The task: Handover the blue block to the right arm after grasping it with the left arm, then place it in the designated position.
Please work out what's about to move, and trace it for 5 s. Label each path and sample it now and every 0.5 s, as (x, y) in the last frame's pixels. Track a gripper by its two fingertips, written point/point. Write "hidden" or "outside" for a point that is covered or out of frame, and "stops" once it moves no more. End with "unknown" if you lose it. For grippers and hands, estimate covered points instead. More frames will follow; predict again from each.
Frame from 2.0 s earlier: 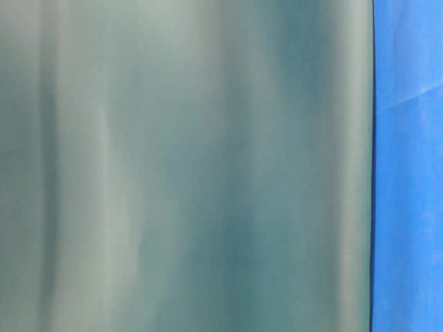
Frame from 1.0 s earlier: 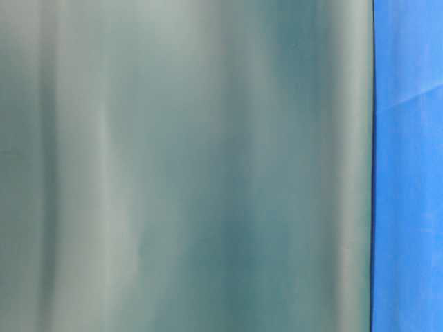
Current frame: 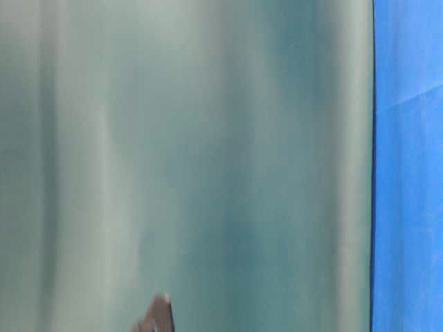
left gripper: (159, 296)/(166, 296) (144, 159)/(162, 165) (189, 124)/(203, 132) (265, 128)/(271, 135) (300, 148)/(303, 155) (300, 148)/(303, 156) (300, 147)/(302, 154) (341, 147)/(344, 153) outside outside outside

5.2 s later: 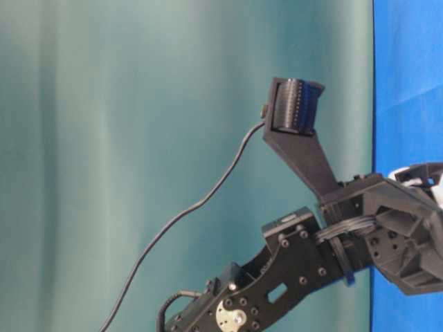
blue block: hidden hidden hidden (315, 172) (243, 181) (231, 182) (224, 184) (216, 188) (180, 208) (125, 252) (119, 260)
left gripper: outside outside outside (346, 172)/(342, 177) (271, 180)/(267, 186) (258, 181)/(255, 187) (251, 182)/(248, 188) (242, 183)/(240, 190) (200, 202)/(204, 208) (133, 244)/(150, 245) (125, 252)/(145, 251)

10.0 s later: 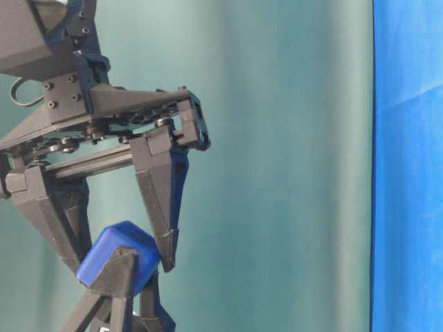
blue block: (120, 259) (122, 261) (122, 242) (117, 172) (111, 114) (118, 108) (129, 99) (132, 95) (132, 95) (133, 95) (138, 93)
left gripper: (127, 250)/(147, 249) (122, 251)/(149, 242) (119, 252)/(150, 238) stops
right gripper: (168, 270)/(85, 282) (170, 269)/(87, 280) (171, 247)/(91, 263) (166, 177)/(93, 199) (158, 121)/(92, 144) (154, 113)/(105, 128) (147, 103)/(129, 108) (145, 100)/(138, 104) (145, 100)/(138, 104) (146, 100)/(138, 104) (152, 99)/(143, 102)

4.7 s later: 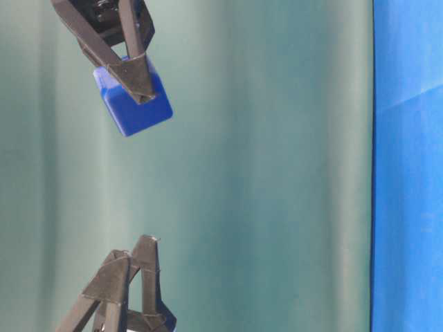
blue block: (133, 95) (142, 91) (191, 57) (209, 43) (208, 44) (215, 46) (295, 86) (418, 135) hidden hidden hidden
right gripper: (146, 100)/(138, 104) (157, 96)/(146, 99) (212, 54)/(187, 66) (233, 37)/(202, 54) (232, 37)/(201, 54) (240, 40)/(208, 57) (328, 82)/(287, 95) (428, 133)/(410, 141) (442, 177)/(441, 179) (442, 187)/(442, 188) (439, 188)/(439, 189)

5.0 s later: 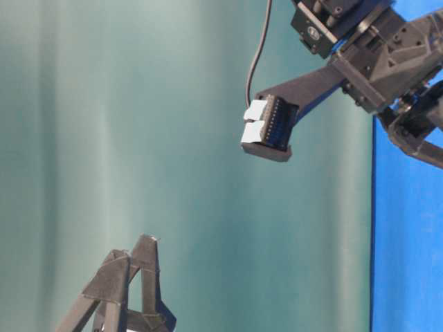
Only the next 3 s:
right gripper: (442, 190)/(442, 190) (366, 157)/(367, 164) (289, 124)/(290, 137) (212, 91)/(214, 111) (170, 70)/(179, 91) (151, 63)/(163, 87) (151, 60)/(164, 85)

